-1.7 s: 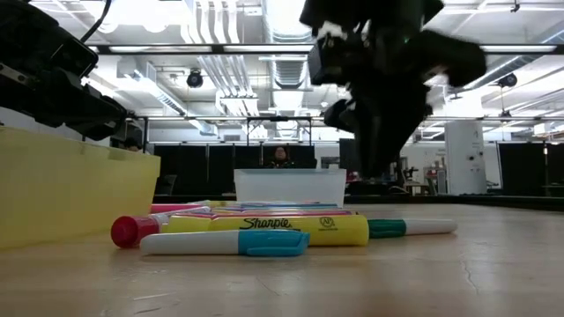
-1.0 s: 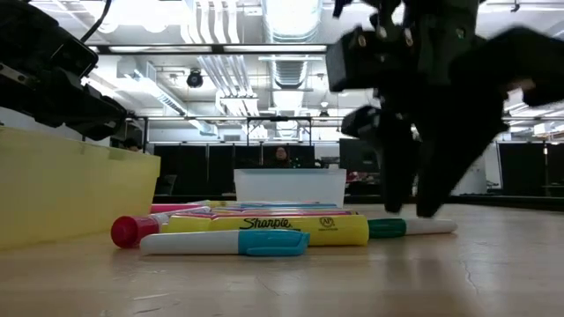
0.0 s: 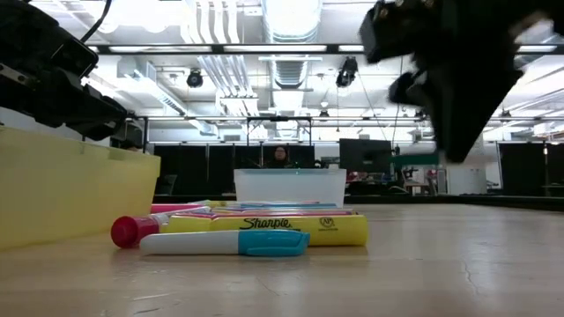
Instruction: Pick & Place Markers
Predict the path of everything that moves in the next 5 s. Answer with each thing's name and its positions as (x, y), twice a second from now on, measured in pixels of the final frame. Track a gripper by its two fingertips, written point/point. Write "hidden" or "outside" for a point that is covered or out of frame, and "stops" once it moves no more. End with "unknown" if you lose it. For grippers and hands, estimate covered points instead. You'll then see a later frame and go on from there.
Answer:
grey marker with reddish cap: (321, 214) (321, 214) (321, 214) (321, 214) (321, 214) (321, 214) (321, 214) (321, 214) (321, 214) (322, 214) (332, 199)
robot's right gripper: (452, 163)/(450, 163) outside outside outside outside outside (422, 40)/(419, 50) (343, 111)/(344, 110) (335, 187)/(334, 187) (338, 221)/(336, 218) (342, 204)/(342, 204)

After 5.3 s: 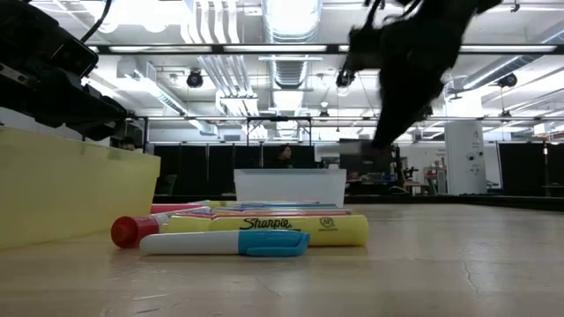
grey marker with reddish cap: (353, 150) (503, 76) hidden hidden hidden hidden hidden hidden hidden hidden hidden
robot's right gripper: (373, 151)/(373, 151) (539, 66)/(538, 69) outside outside outside outside outside (328, 18)/(329, 36) (267, 119)/(272, 122) (229, 183)/(238, 178) (221, 178)/(230, 178)

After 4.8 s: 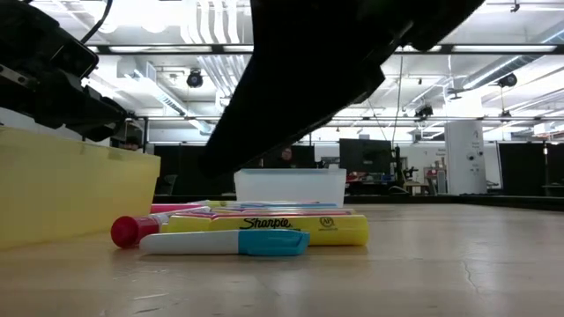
blue-capped marker: (225, 243) (225, 243) (225, 243) (228, 222) (235, 180) hidden hidden hidden hidden hidden hidden
robot's right gripper: (212, 168)/(222, 168) (243, 207)/(250, 204) (259, 236)/(265, 230) (273, 250)/(276, 248) (298, 160)/(298, 161) (516, 99)/(516, 100) outside outside outside outside outside

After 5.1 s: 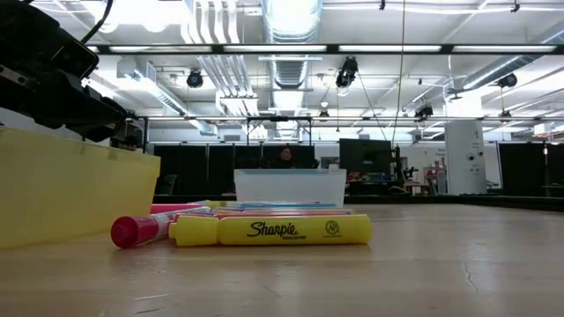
blue highlighter: (289, 208) (289, 208) (289, 208) (289, 208) (289, 208) (289, 208) (289, 208) (290, 208) (291, 209) (294, 173) (296, 129)
robot's right gripper: outside (408, 33)/(412, 31) (358, 92)/(358, 92) (299, 81)/(299, 81) (298, 135)/(297, 139) (316, 170)/(313, 171) (316, 184)/(314, 183) (315, 183)/(313, 183) (305, 216)/(305, 214) (308, 201)/(308, 201) (307, 119)/(308, 119)

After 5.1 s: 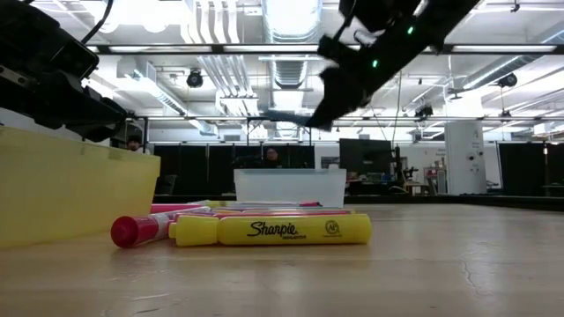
blue highlighter: (297, 120) (293, 150) hidden hidden hidden hidden hidden hidden hidden hidden hidden
robot's left gripper: (114, 131)/(114, 131) (114, 131)/(114, 131) (114, 131)/(114, 131) (114, 131)/(114, 131) (114, 131)/(114, 131) (114, 131)/(114, 131) (131, 73)/(131, 73) (168, 74)/(168, 74) (219, 128)/(223, 123) (232, 176)/(235, 177) (230, 210)/(231, 216)
robot's right gripper: (309, 124)/(310, 124) (306, 160)/(307, 159) (297, 155)/(302, 152) (343, 87)/(343, 88) (417, 3)/(417, 3) (437, 8)/(437, 8) (454, 54)/(454, 54) (452, 85)/(452, 85) stops

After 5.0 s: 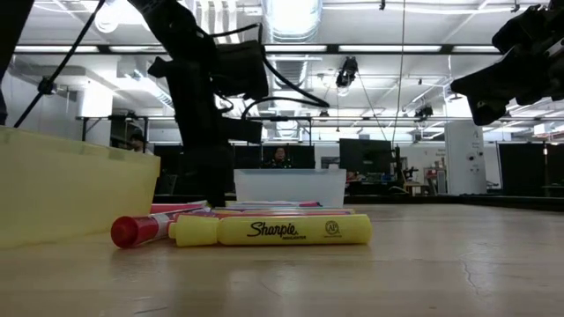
yellow highlighter: (243, 206) (256, 187) (266, 168) (272, 164) hidden hidden hidden hidden hidden hidden hidden
robot's left gripper: (230, 210)/(231, 216) (239, 195)/(240, 196) (268, 142)/(269, 142) (265, 151)/(266, 152) (263, 158)/(267, 160) (279, 146)/(283, 146) (299, 125)/(302, 116) (296, 120)/(298, 109) (272, 200)/(273, 201) (273, 218)/(274, 221) (299, 186)/(300, 187)

